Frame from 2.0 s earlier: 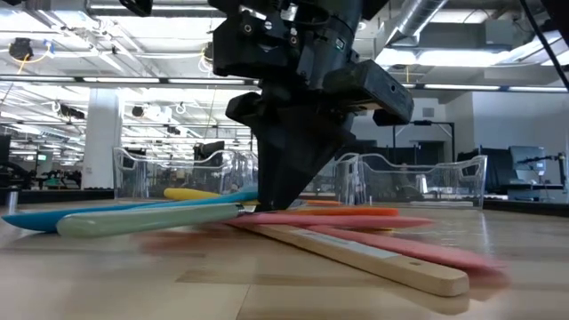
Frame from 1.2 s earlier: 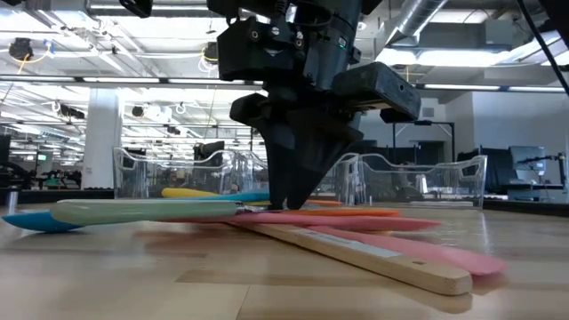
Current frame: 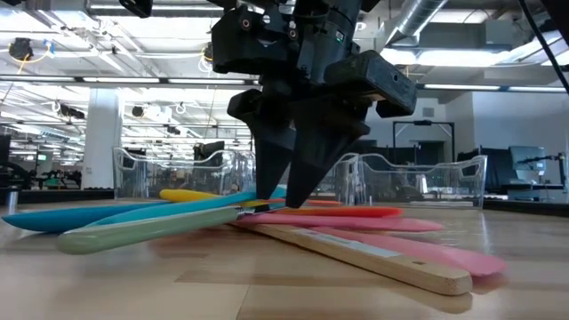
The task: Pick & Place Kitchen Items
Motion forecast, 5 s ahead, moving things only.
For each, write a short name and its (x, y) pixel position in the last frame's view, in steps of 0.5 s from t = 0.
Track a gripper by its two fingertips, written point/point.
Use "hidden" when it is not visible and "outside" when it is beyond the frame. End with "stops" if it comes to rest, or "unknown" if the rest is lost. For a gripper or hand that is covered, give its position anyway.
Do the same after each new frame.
knife with green handle: (176, 224) (177, 219) (179, 224) (182, 228) (184, 227) (184, 227) (184, 227) (184, 227) (184, 227) (184, 234) (183, 242)
yellow silicone spoon: (245, 203) (247, 203) (256, 204) (262, 205) stops
robot's right gripper: (290, 208)/(264, 200) (280, 209)/(263, 204) (289, 216)/(270, 210) (304, 178)/(285, 175) (333, 190)/(325, 190) (343, 174)/(342, 175) (334, 151)/(334, 152) (321, 170)/(321, 179) (304, 172)/(310, 192) (301, 205)/(309, 222) (287, 200)/(295, 218)

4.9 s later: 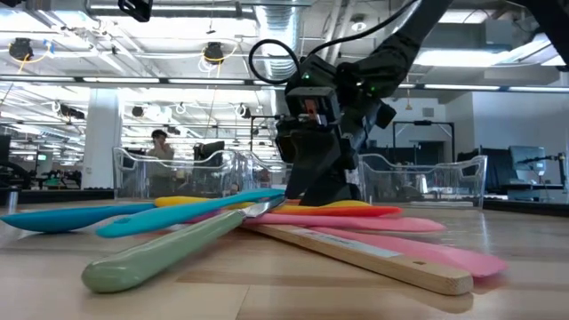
knife with green handle: (183, 243) (184, 242) (184, 242) (169, 247) (169, 247) (172, 244) (281, 256) (270, 232) (260, 220) (255, 219) (239, 214)
turquoise silicone spatula: (190, 210) (191, 210) (191, 210) (193, 211) (192, 211) (192, 212) (205, 212) (205, 212) (205, 212) (204, 212) (196, 211)
orange silicone spatula: (271, 214) (271, 214) (271, 214) (271, 214) (271, 214) (271, 214) (260, 214) stops
robot's left gripper: outside outside outside outside outside outside outside outside (186, 34)/(186, 33) (219, 125)/(222, 111) (227, 163)/(236, 140)
robot's right gripper: (286, 200)/(294, 219) (293, 189)/(297, 209) (281, 185)/(287, 208) (273, 182)/(279, 203) (279, 193)/(286, 212) (272, 206)/(279, 224) (267, 202)/(267, 203) (276, 182)/(276, 182) (280, 168)/(280, 168) (280, 168)/(280, 168) (275, 154)/(275, 154)

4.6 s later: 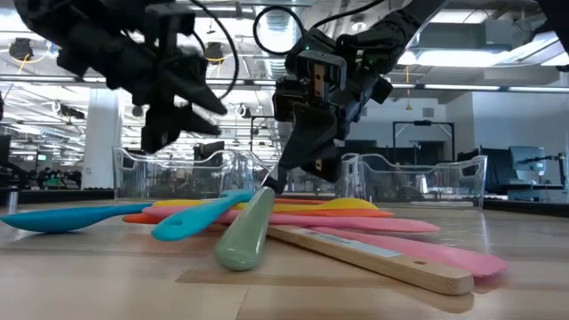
knife with green handle: (254, 219) (236, 213) (217, 207) (201, 203) (199, 204) (191, 204) (185, 204) (184, 193) (203, 127) (223, 33) (226, 40)
turquoise silicone spatula: (204, 212) (194, 211) (185, 209) (177, 207) stops
robot's left gripper: (220, 134)/(225, 116) (233, 165)/(242, 143) (254, 166)/(261, 147) (263, 155)/(268, 135) (268, 164)/(274, 144) (277, 156)/(279, 147) (276, 150)/(276, 150) (284, 125)/(284, 125) (286, 67)/(286, 67) outside outside
robot's right gripper: (281, 166)/(281, 166) (274, 150)/(274, 150) (274, 147)/(274, 147) (274, 147)/(274, 147) (273, 147)/(273, 147) (272, 145)/(272, 145) (273, 142)/(273, 142) (284, 110)/(285, 123) (347, 57)/(346, 58) outside (396, 4)/(396, 4)

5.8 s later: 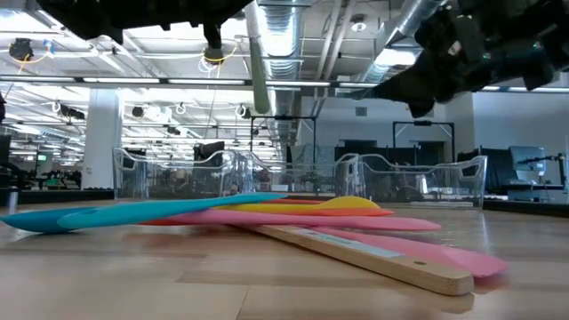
knife with green handle: (255, 44) (292, 51) (297, 48) (305, 49) (309, 52) (309, 47) (318, 36) (341, 42) (346, 45) (345, 48) (359, 58)
robot's right gripper: (370, 92)/(370, 92) (349, 83)/(349, 83) (349, 81)/(349, 81) (350, 77)/(350, 77) (350, 73)/(350, 73) (334, 65)/(331, 78) (334, 55)/(329, 70) (333, 54)/(329, 67) (331, 60)/(331, 63) (332, 60)/(331, 62) (337, 75)/(337, 76)

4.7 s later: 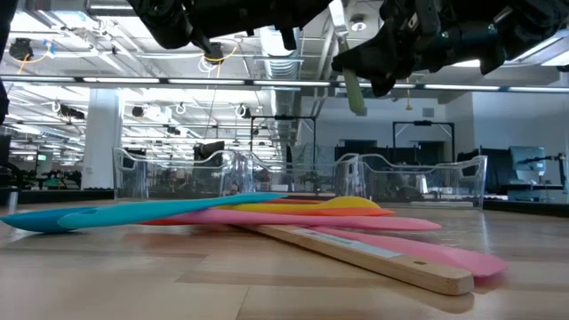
knife with green handle: (345, 49) (368, 63) (388, 87) (404, 123) (420, 160) (425, 185) (425, 196) stops
robot's right gripper: (332, 63)/(331, 64) (350, 71)/(350, 73) (390, 110)/(391, 110) (408, 140)/(409, 139) (428, 172)/(428, 171) (436, 190)/(436, 189) (433, 190)/(433, 186) (415, 153)/(415, 151) (373, 105)/(373, 105) (364, 89)/(364, 89) (376, 65)/(376, 65)

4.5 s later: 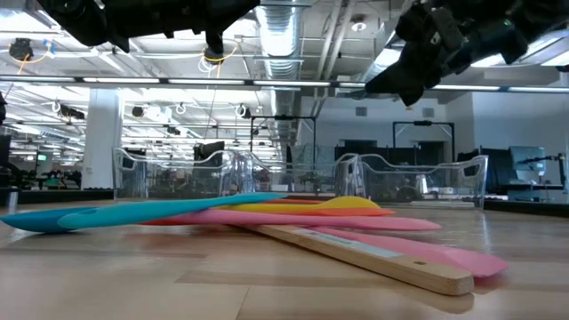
robot's left gripper: outside outside outside (283, 32)/(284, 31) (265, 103)/(266, 103) (251, 123)/(251, 123) (214, 187)/(227, 175) (232, 187)/(251, 174) (232, 193)/(251, 181) (227, 176)/(244, 162) (270, 47)/(270, 46)
robot's right gripper: (364, 89)/(364, 89) (376, 65)/(376, 65) (387, 51)/(387, 51) (393, 48)/(393, 48) (398, 65)/(398, 65) (402, 79)/(402, 79) (406, 88)/(406, 88) stops

